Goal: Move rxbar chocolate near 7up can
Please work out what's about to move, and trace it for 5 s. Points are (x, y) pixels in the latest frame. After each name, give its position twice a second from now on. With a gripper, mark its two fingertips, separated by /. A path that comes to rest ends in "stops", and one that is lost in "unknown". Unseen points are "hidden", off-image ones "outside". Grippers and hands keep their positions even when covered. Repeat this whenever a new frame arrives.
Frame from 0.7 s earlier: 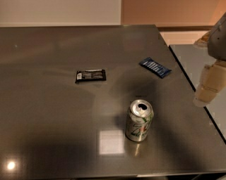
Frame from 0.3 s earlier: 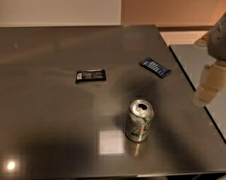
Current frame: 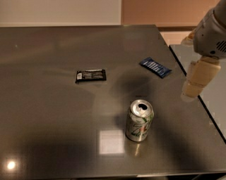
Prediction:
black rxbar chocolate bar: (91, 76) (91, 76) (91, 76) (91, 76) (91, 76) (91, 76) (91, 76) (91, 76) (90, 76) (92, 77) (99, 76)
robot gripper: (186, 98)/(183, 43) (160, 88)/(158, 40) (134, 75)/(135, 36) (118, 75)/(121, 40) (109, 77)/(112, 45) (104, 81)/(106, 51) (98, 88)/(100, 58) (93, 89)/(94, 63) (91, 85)/(91, 68) (93, 81)/(92, 70) (100, 81)/(98, 69)

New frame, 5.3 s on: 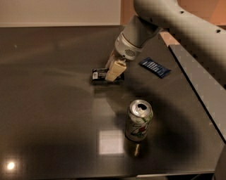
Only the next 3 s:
black rxbar chocolate bar: (108, 75) (122, 80) (135, 91) (143, 98) (145, 104) (145, 109) (144, 110)
robot gripper: (109, 80)/(107, 67) (124, 86)/(120, 72) (138, 96)/(133, 82) (148, 104)/(140, 90) (153, 109)/(142, 95) (157, 115)/(142, 94) (166, 126)/(138, 81)

